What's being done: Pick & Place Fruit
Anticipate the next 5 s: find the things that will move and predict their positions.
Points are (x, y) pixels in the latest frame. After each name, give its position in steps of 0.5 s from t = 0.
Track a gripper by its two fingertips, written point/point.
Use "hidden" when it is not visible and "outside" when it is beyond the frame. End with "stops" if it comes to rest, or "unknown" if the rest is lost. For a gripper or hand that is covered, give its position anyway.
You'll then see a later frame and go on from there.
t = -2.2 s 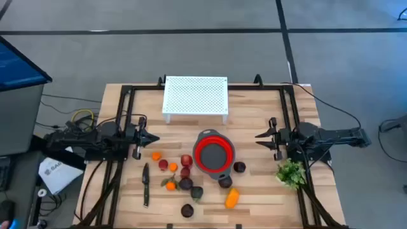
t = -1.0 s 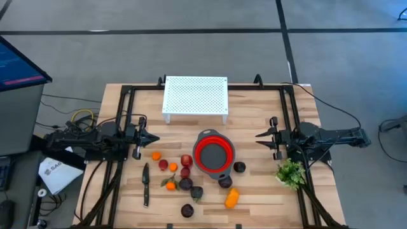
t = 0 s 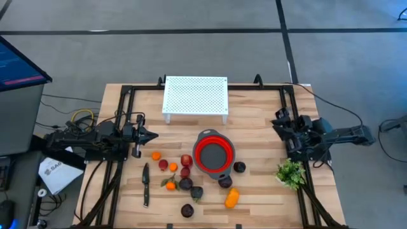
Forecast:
red and gray colander: (214, 155) (214, 155) (214, 155) (214, 154) (211, 146) (197, 112) (186, 87) (188, 87) (191, 87) stops
robot's right gripper: (272, 126)/(271, 122) (235, 122)/(236, 119) (226, 133)/(230, 125) (222, 141)/(224, 136) (216, 132)/(216, 131) (213, 91)/(213, 91) (202, 74)/(203, 74) (206, 76)/(207, 76) (207, 77)/(209, 76) (211, 70)/(216, 66) (213, 116)/(216, 108)

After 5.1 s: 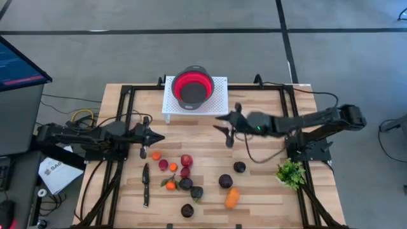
small orange: (156, 156) (156, 156) (156, 155) (156, 155) (182, 135) (195, 91) (197, 83) (196, 85) stops
black round fruit: (239, 167) (239, 167) (239, 167) (239, 167) (239, 167) (239, 167) (239, 167) (239, 167) (239, 167) (239, 167) (226, 155)
small red fruit: (163, 165) (164, 168) (165, 170) stops
robot's left gripper: (165, 138)/(165, 139) (162, 151)/(161, 161) (159, 152)/(160, 161) (157, 154)/(158, 160) (187, 134)/(187, 142) (201, 80)/(204, 87) (196, 79)/(199, 86) (194, 77)/(199, 87) (184, 80)/(186, 91) (177, 112)/(178, 120) (175, 130)/(176, 136)
robot's right gripper: (213, 125)/(215, 118) (210, 131)/(211, 127) (210, 130)/(212, 125) (210, 129)/(212, 124) (210, 130)/(211, 125) (209, 139)/(210, 134) (209, 139)/(210, 134) (209, 137)/(210, 132) (220, 142)/(221, 136) (238, 171)/(238, 159) (240, 174)/(242, 165)

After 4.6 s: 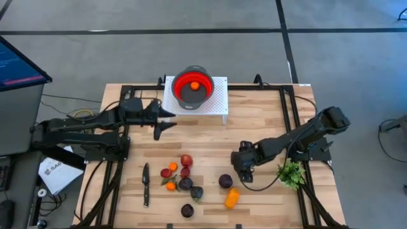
black round fruit: (239, 167) (223, 152) (205, 127) (195, 91) (200, 93) stops
robot's left gripper: (176, 117)/(177, 125) (175, 131)/(176, 138) (176, 132)/(176, 138) (178, 123)/(178, 130) (177, 117)/(178, 125) (176, 116)/(178, 123) (176, 116)/(178, 123) (176, 118)/(178, 125) (175, 131)/(175, 138) (167, 161)/(163, 168) (164, 165)/(161, 177)
robot's right gripper: (238, 172)/(238, 160) (239, 174)/(241, 165) (195, 127)/(198, 117) (191, 91)/(195, 83) (198, 94)/(202, 86) (198, 95)/(202, 87) (195, 92)/(200, 83) (193, 82)/(198, 70) (204, 119)/(210, 107) (204, 145)/(211, 135) (200, 140)/(207, 130)

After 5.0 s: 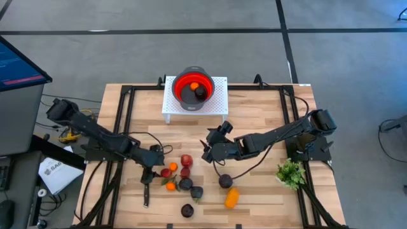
small red fruit: (166, 173) (167, 170) (167, 170) (170, 156) (174, 142) (176, 130) (179, 120) (181, 110) (186, 94) (188, 88) (189, 90)
robot's left gripper: (164, 165)/(161, 177) (169, 166)/(168, 177) (170, 168)/(169, 174) (173, 143)/(172, 150) (178, 133)/(177, 140) (179, 132)/(178, 138) (179, 132)/(178, 138) (176, 116)/(172, 129) (176, 110)/(175, 122) stops
robot's right gripper: (200, 140)/(207, 130) (201, 143)/(207, 133) (200, 146)/(205, 134) (186, 148)/(185, 134) (179, 148)/(175, 133) (177, 140)/(172, 130) (176, 139)/(173, 132) (181, 124)/(180, 116) (187, 87)/(189, 80) (186, 92)/(188, 85) (184, 89)/(188, 80)

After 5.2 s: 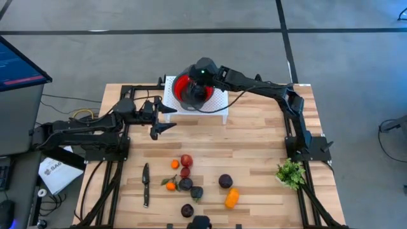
small orange: (175, 164) (175, 164) (175, 164) (175, 164) (174, 161) (182, 124) (190, 86) stops
robot's left gripper: (178, 111)/(177, 124) (175, 131)/(173, 141) (173, 157)/(171, 167) (176, 158)/(175, 169) (176, 160)/(176, 166) (180, 117)/(181, 124) (190, 81)/(193, 87) (191, 77)/(195, 83) (192, 77)/(196, 84) (193, 76)/(197, 84) (181, 101)/(183, 108)
robot's right gripper: (185, 82)/(190, 72) (196, 106)/(200, 96) (203, 134)/(206, 128) (206, 133)/(208, 128) (209, 130)/(211, 125) (212, 132)/(214, 127) (212, 131)/(215, 127) (212, 131)/(215, 127) (212, 131)/(215, 127) (214, 135)/(216, 130) (224, 177)/(220, 165)

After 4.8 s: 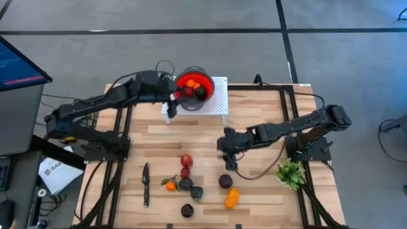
dark purple plum: (225, 181) (225, 181) (223, 177) (216, 159) (205, 130) (194, 100) (194, 95) (194, 96) (191, 97) stops
robot's left gripper: (186, 91)/(188, 100) (176, 107)/(178, 114) stops
robot's right gripper: (217, 158)/(217, 151) (229, 189)/(221, 175) (227, 183)/(221, 172) (214, 162)/(212, 151) (191, 100)/(194, 89) (189, 99)/(192, 91) (192, 101)/(195, 93) (192, 102)/(196, 94) (193, 100)/(197, 91) (194, 117)/(193, 103) (191, 160)/(188, 147)

